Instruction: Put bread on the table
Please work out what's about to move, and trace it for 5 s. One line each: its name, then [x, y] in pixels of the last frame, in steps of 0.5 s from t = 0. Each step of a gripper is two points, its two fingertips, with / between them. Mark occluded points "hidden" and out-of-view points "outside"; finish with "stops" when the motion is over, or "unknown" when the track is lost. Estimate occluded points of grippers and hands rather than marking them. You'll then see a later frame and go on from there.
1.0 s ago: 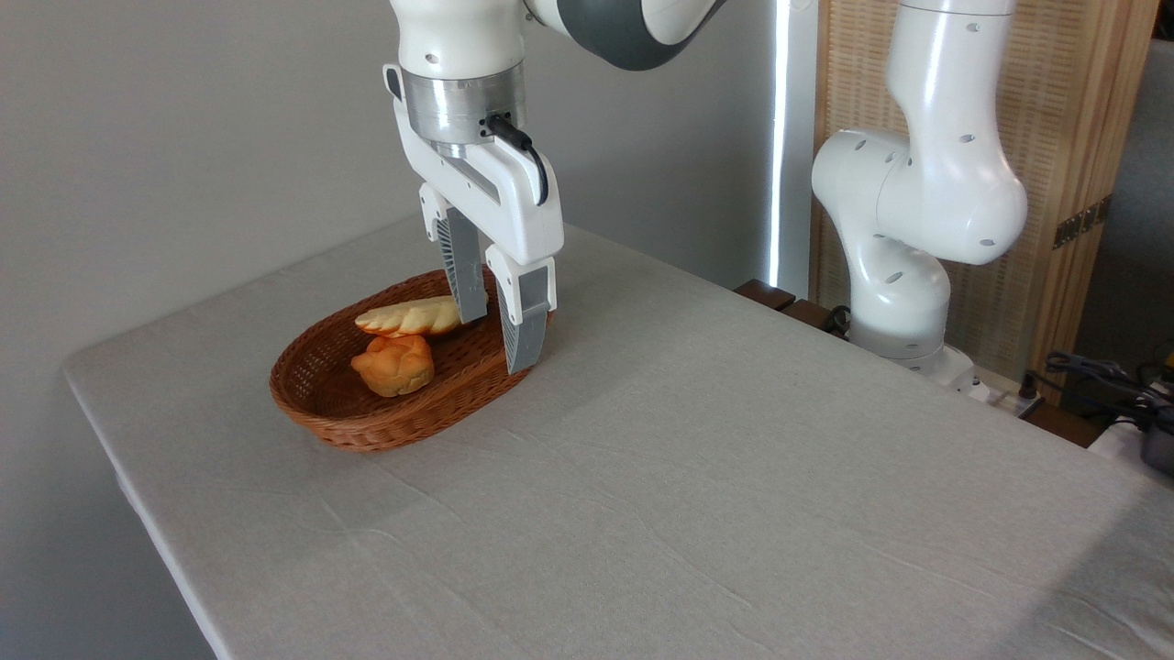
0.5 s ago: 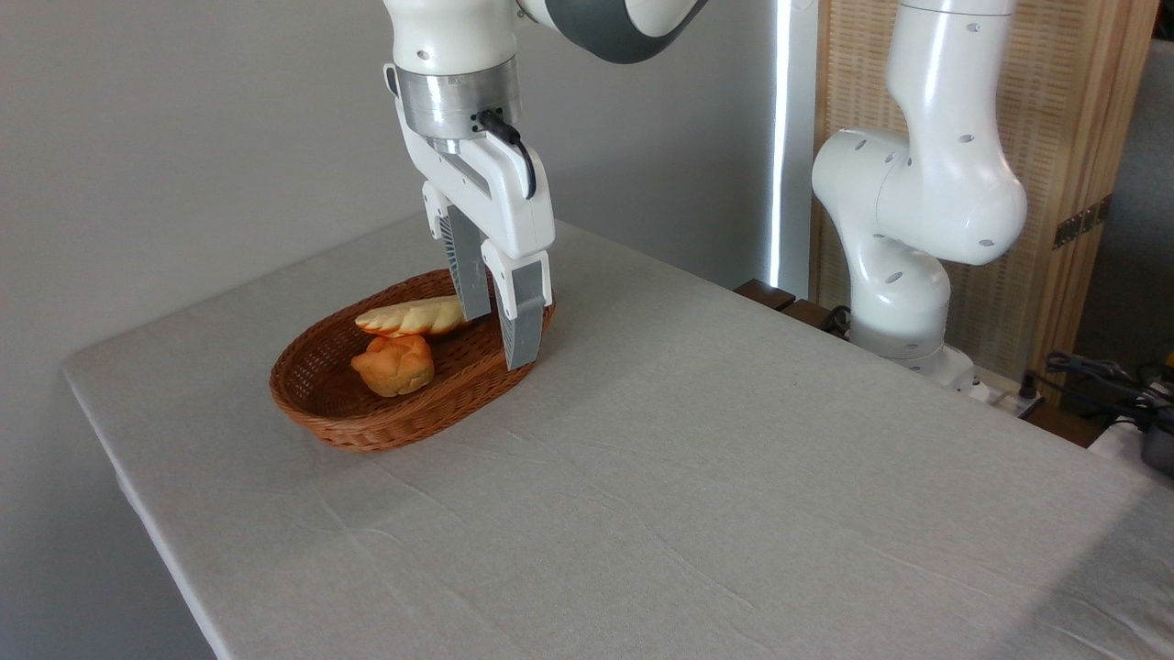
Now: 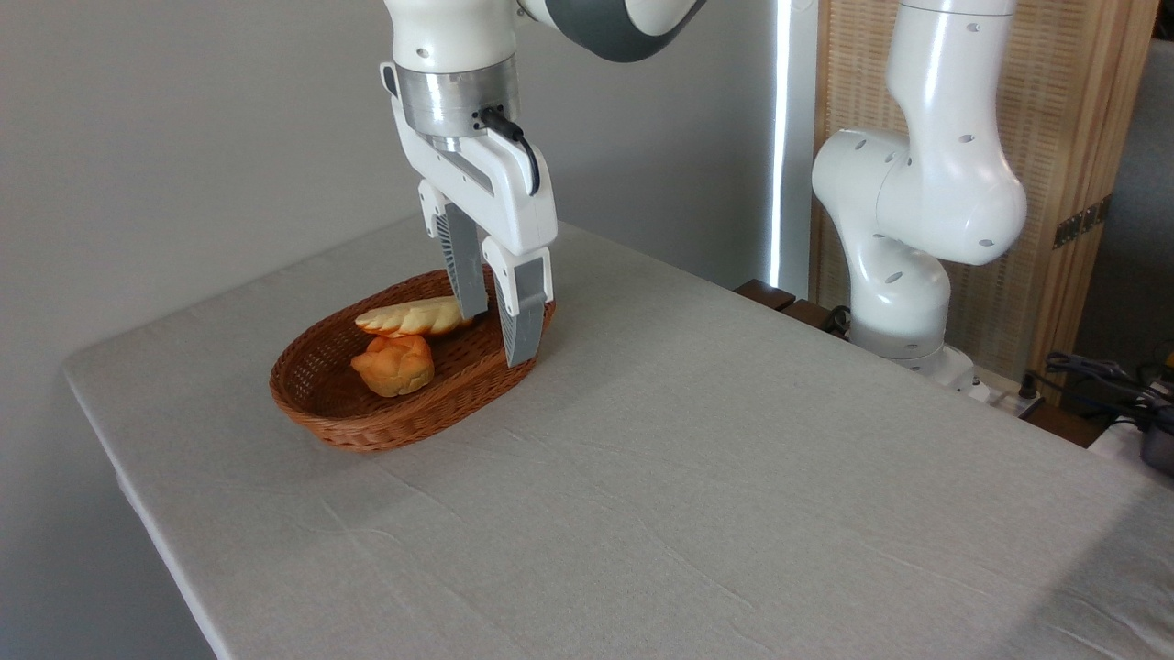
long braided pale bread: [422, 317] [422, 317] [422, 317] [431, 321] [442, 326] [439, 323] [437, 319] [448, 259] [530, 361] [541, 457] [532, 458]
robot gripper: [473, 313]/[521, 361] [431, 244]/[466, 282] [394, 269]/[435, 306] [394, 304]/[437, 337] [411, 315]/[451, 352] [416, 318]/[445, 346] [420, 319]/[438, 334] [431, 259]/[449, 273] [508, 365]/[532, 379] [503, 419]/[567, 447] [416, 348]/[479, 381]

